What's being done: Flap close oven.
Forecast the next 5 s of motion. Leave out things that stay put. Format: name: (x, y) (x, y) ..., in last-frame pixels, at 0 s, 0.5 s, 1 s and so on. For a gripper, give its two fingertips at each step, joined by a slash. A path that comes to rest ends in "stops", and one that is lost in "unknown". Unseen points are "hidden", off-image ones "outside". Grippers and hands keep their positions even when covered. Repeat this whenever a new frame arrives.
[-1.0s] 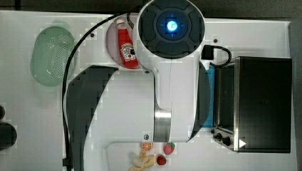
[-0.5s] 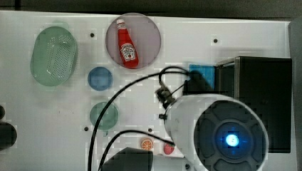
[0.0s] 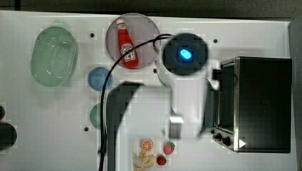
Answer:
blue oven door with black handle: (201, 96) (201, 96) (201, 96) (201, 96) (201, 96) (201, 96) (202, 96) (208, 96) (219, 97) (225, 98) hidden
gripper: (184, 92)/(166, 72) (173, 97)/(156, 88) (186, 76)/(170, 74) (195, 72)/(181, 73) (193, 76)/(186, 78) (194, 74)/(190, 75) (195, 74)/(189, 74) (214, 65)/(206, 65) (236, 69)/(226, 67) (230, 78)/(207, 74) (208, 73)/(185, 55)

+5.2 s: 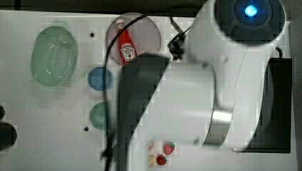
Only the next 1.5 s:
gripper: (203, 79)/(179, 56) (187, 89)/(161, 61) (184, 94)/(160, 66) (188, 94)/(166, 67)

